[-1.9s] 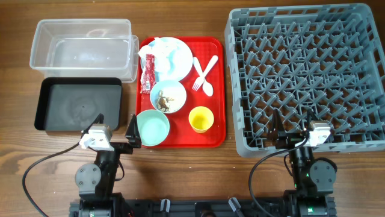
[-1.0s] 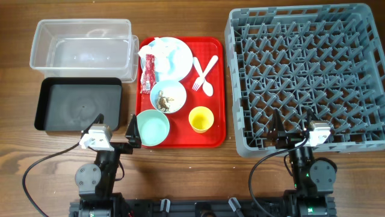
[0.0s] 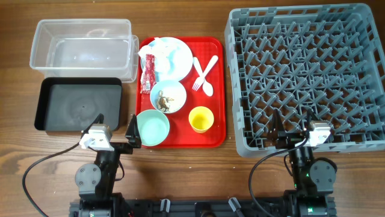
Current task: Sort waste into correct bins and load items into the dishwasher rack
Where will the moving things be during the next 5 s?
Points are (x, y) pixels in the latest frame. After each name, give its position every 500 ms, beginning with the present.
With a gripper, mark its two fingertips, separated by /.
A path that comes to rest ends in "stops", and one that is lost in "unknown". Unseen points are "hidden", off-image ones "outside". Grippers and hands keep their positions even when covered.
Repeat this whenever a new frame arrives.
red snack wrapper: (148, 74) (148, 74) (148, 74) (148, 74) (148, 74) (148, 74) (148, 74) (148, 74) (148, 74) (155, 68) (143, 46)
large crumpled white napkin: (155, 57) (155, 57) (155, 57) (155, 57) (155, 57) (155, 57) (155, 57) (155, 57) hidden hidden (143, 36)
small crumpled white tissue: (166, 47) (166, 47) (166, 47) (166, 47) (166, 47) (166, 47) (166, 47) hidden (169, 47) (175, 49) (175, 49)
robot's left gripper: (103, 114)/(134, 115) (103, 114)/(134, 115) (103, 114)/(134, 115) (104, 115)/(133, 115) (101, 112)/(131, 112) (95, 91)/(127, 89) (119, 48)/(150, 44) (149, 57)/(177, 54) (150, 61)/(174, 58) (162, 61)/(162, 61) (140, 18)/(140, 18)
robot's right gripper: (276, 110)/(307, 110) (276, 110)/(307, 109) (277, 109)/(309, 108) (286, 104)/(314, 105) (283, 98)/(314, 96) (265, 65)/(298, 55) (263, 61)/(294, 53) (262, 62)/(293, 55) stops

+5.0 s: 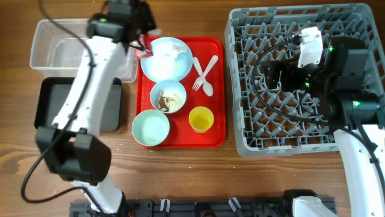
red snack wrapper: (143, 46) (104, 56) (98, 56) stops
large crumpled white napkin: (143, 36) (103, 41) (95, 43) stops
small crumpled white tissue: (175, 49) (175, 49) (175, 49) hidden hidden (108, 46) (111, 51) (113, 56) (114, 58) (114, 58) hidden
light blue bowl: (168, 96) (168, 96) (168, 96) (168, 96) (168, 96) (168, 96) (168, 96) (168, 96) (167, 96) (162, 92) (141, 87)
rice and food scraps: (168, 101) (168, 101) (168, 101) (168, 101) (168, 101) (168, 101) (168, 101) (168, 101) (168, 101) (163, 96) (141, 91)
robot's left gripper: (140, 18)/(140, 18) (81, 43)/(100, 24) (141, 17)/(169, 10) (163, 47)/(184, 44) (173, 51)/(173, 51) (115, 26)/(119, 25) (115, 49)/(143, 42) (178, 96)/(198, 95) (186, 100)/(187, 100) (191, 84)/(191, 84) (153, 80)/(153, 80)
robot's right gripper: (262, 64)/(293, 57) (262, 64)/(293, 57) (262, 64)/(293, 57) (262, 66)/(293, 59) (262, 67)/(292, 60) (262, 68)/(292, 62) (261, 70)/(292, 64) stops

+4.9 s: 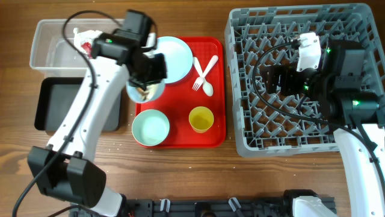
light blue bowl: (146, 86) (125, 94) (106, 91) (84, 88) (73, 86) (78, 81) (106, 74) (136, 73) (163, 95) (167, 95) (167, 95)
rice and food scraps: (146, 90) (124, 96) (101, 97) (81, 107) (73, 113) stops
robot's left gripper: (163, 78)/(163, 77) (138, 85)/(138, 85) (111, 85)/(111, 85) (79, 84)/(79, 84) (65, 82)/(65, 82) (63, 81)/(63, 81) (62, 79)/(62, 79) (153, 68)/(153, 68) (177, 94)/(179, 94) (176, 86)/(193, 87) (187, 118)/(199, 120)

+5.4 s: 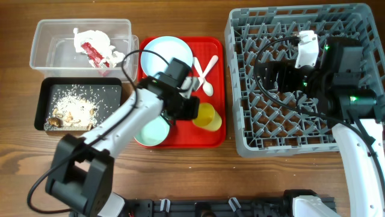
light blue bowl: (167, 95) (167, 95) (167, 95) (167, 95) (167, 95) (167, 95) (167, 95) (167, 95) (167, 95) (169, 93) (186, 75)
yellow cup: (206, 117) (203, 97) (200, 79) (213, 73) (245, 87) (263, 118) (262, 127) (259, 131) (256, 134) stops
robot's left gripper: (197, 117)/(197, 117) (191, 81)/(191, 81) (192, 79)/(192, 79) (191, 78)/(192, 77) (154, 82)/(164, 79) (142, 81)/(152, 78) (140, 83)/(152, 80) (138, 85)/(154, 80) (100, 80)/(125, 67) stops
robot's right gripper: (258, 67)/(287, 63) (218, 75)/(227, 64) (206, 85)/(207, 76) (206, 79)/(208, 73) (245, 92)/(260, 96) (260, 120)/(280, 124) (250, 125)/(276, 129) (227, 59)/(249, 61) (181, 86)/(194, 87) (183, 96)/(183, 96) (204, 73)/(204, 73)

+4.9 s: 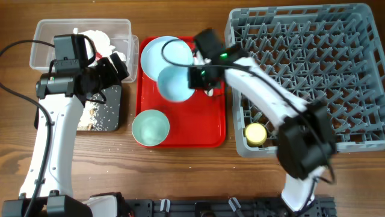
light blue bowl: (176, 83) (225, 44) (245, 34) (265, 24) (253, 37) (248, 42) stops
mint green bowl: (151, 128) (151, 128) (151, 128) (151, 128) (151, 128) (151, 128) (151, 128) (151, 128) (154, 124) (183, 98) (234, 66)
robot's right gripper: (193, 85)/(193, 85) (248, 45)/(248, 45) (289, 1)/(290, 1) (275, 18)/(275, 18) (242, 30)/(257, 16) (193, 53)/(219, 37) (173, 88)/(196, 86) (167, 106)/(187, 105) (166, 121)/(175, 122) (190, 97)/(190, 97) (258, 74)/(258, 74)

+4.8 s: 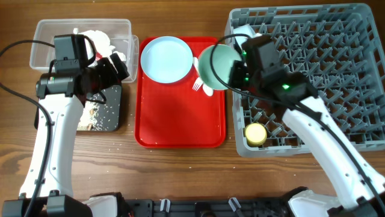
mint green bowl: (220, 67) (255, 65) (265, 63) (276, 64) (271, 69) (271, 72) (270, 71) (263, 77) (253, 84) stops
robot's right gripper: (239, 71)/(240, 71) (276, 68)/(277, 68) (291, 62)/(291, 62) (288, 60)/(288, 60) (280, 61)/(280, 61) (281, 67)/(282, 67) (279, 62)/(279, 62) (254, 70)/(265, 57) (226, 51)/(242, 38) (169, 76)/(193, 59) (168, 71)/(196, 70)

